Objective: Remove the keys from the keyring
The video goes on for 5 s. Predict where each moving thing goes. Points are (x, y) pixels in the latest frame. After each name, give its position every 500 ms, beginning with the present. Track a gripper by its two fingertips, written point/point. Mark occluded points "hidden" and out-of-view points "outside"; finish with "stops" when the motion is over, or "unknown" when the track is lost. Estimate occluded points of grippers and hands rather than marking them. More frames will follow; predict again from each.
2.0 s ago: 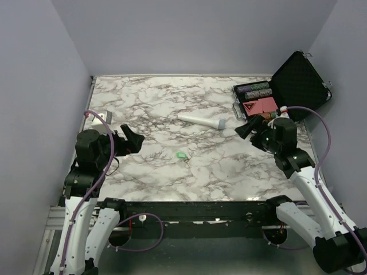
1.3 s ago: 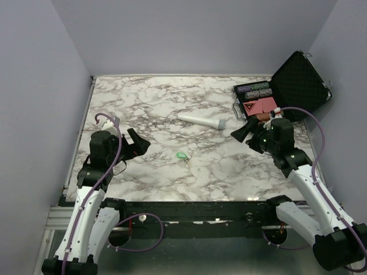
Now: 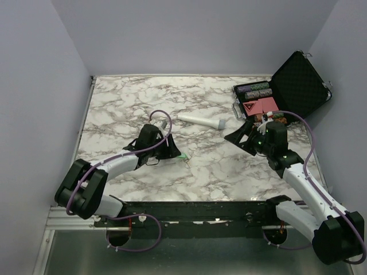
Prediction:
keyring with green tag and key: (183, 157) (183, 157) (184, 156) (186, 154) (183, 141) (173, 133) (166, 129) (160, 130) (156, 131) (153, 132) (152, 132)
robot's left gripper: (172, 154)/(181, 153) (176, 155)/(182, 154) (180, 154)/(181, 154) (183, 150)/(183, 150) (179, 137)/(179, 137) (168, 130)/(168, 130) (161, 128)/(161, 128) (155, 130)/(155, 130) (151, 130)/(151, 130) (147, 131)/(147, 131) (147, 131)/(147, 131)
robot's right gripper: (226, 137)/(238, 144) (226, 137)/(237, 144) (226, 137)/(237, 144) (225, 137)/(236, 144) (226, 127)/(230, 131) (217, 113)/(218, 112) (178, 120)/(178, 116) (170, 127)/(169, 122) (159, 136)/(159, 131) stops

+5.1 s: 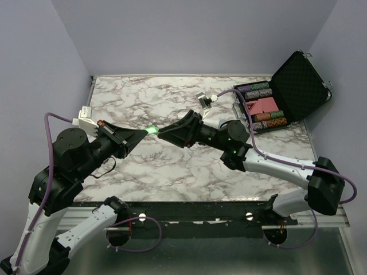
keyring with green tag and key: (153, 132) (153, 132) (153, 133) (157, 139) (170, 158) (179, 170) (182, 176) (179, 176) (177, 173) stops
robot's left gripper: (147, 131)/(147, 131) (147, 131)/(147, 131) (147, 131)/(147, 131) (146, 133)/(147, 129) (136, 141)/(145, 141) (158, 161)/(160, 170) (166, 163)/(167, 168) (164, 157)/(165, 159) (165, 157)/(166, 159) (168, 160)/(168, 162) (171, 161)/(172, 163)
robot's right gripper: (158, 134)/(158, 131) (156, 135)/(156, 132) (156, 133)/(156, 132) (155, 134)/(155, 134) (167, 150)/(167, 150) (181, 171)/(181, 171) (180, 172)/(180, 172) (176, 172)/(176, 172) (175, 170)/(175, 170) stops

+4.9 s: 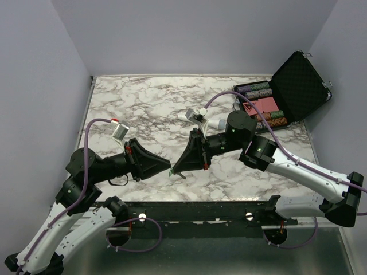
keyring with green tag and key: (175, 173) (175, 173) (176, 176) (175, 179) (174, 181) (173, 173) (173, 166) stops
robot's left gripper: (170, 162)/(171, 163) (173, 162)/(173, 162) (174, 167)/(174, 167) (175, 174)/(175, 174) (171, 164)/(175, 174) (164, 154)/(168, 164) (163, 147)/(165, 152) (168, 149)/(169, 152) (169, 153)/(169, 153) stops
robot's right gripper: (173, 169)/(173, 169) (173, 169)/(173, 169) (173, 170)/(173, 170) (173, 177)/(173, 177) (171, 176)/(171, 176) (172, 166)/(172, 166) (171, 161)/(171, 161) stops

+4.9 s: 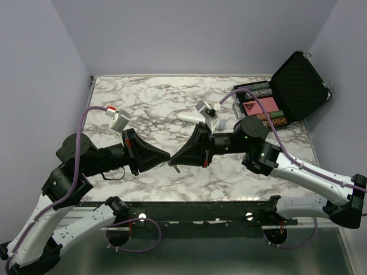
keyring with green tag and key: (170, 165) (173, 171) (176, 178) (179, 184) (180, 184) (178, 174) (175, 168) stops
robot's left gripper: (171, 155)/(171, 155) (172, 159)/(172, 159) (175, 169)/(175, 169) (177, 178)/(177, 178) (169, 168)/(171, 177) (154, 155)/(156, 163) (162, 149)/(164, 158) (171, 150)/(173, 156) (174, 154)/(174, 156) stops
robot's right gripper: (170, 160)/(170, 160) (170, 162)/(170, 162) (173, 172)/(173, 172) (177, 180)/(177, 180) (177, 180)/(177, 180) (177, 170)/(177, 170) (174, 163)/(174, 163) (173, 162)/(173, 162) (172, 162)/(172, 162) stops

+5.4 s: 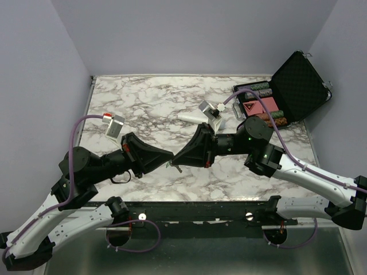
keyring with green tag and key: (173, 165) (175, 169) (178, 173) (180, 177) (178, 179) (177, 180) (175, 179) (173, 175) stops
robot's left gripper: (174, 154)/(174, 154) (171, 155)/(171, 155) (164, 160)/(166, 163) (169, 161)/(170, 171) (174, 166)/(174, 172) (174, 172)/(174, 172) (174, 170)/(174, 170) (169, 165)/(169, 165) (169, 164)/(169, 164) (170, 163)/(170, 163) (169, 158)/(172, 166)
robot's right gripper: (172, 159)/(172, 159) (172, 159)/(172, 159) (172, 166)/(172, 166) (178, 175)/(178, 175) (175, 176)/(175, 176) (173, 176)/(173, 176) (174, 177)/(173, 175) (173, 176)/(172, 174) (172, 172)/(170, 168) (170, 168)/(170, 167) (170, 168)/(170, 168)

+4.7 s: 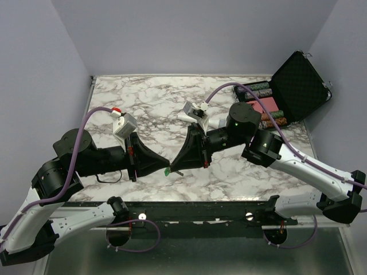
robot's left gripper: (170, 163)/(170, 163) (166, 152)/(173, 168) (167, 152)/(169, 163) (172, 154)/(173, 163) (176, 160)/(176, 164) (173, 157)/(174, 163) (174, 158)/(174, 161) (175, 159)/(175, 160) (175, 158)/(175, 158) (176, 159)/(176, 159) (179, 166)/(179, 166)

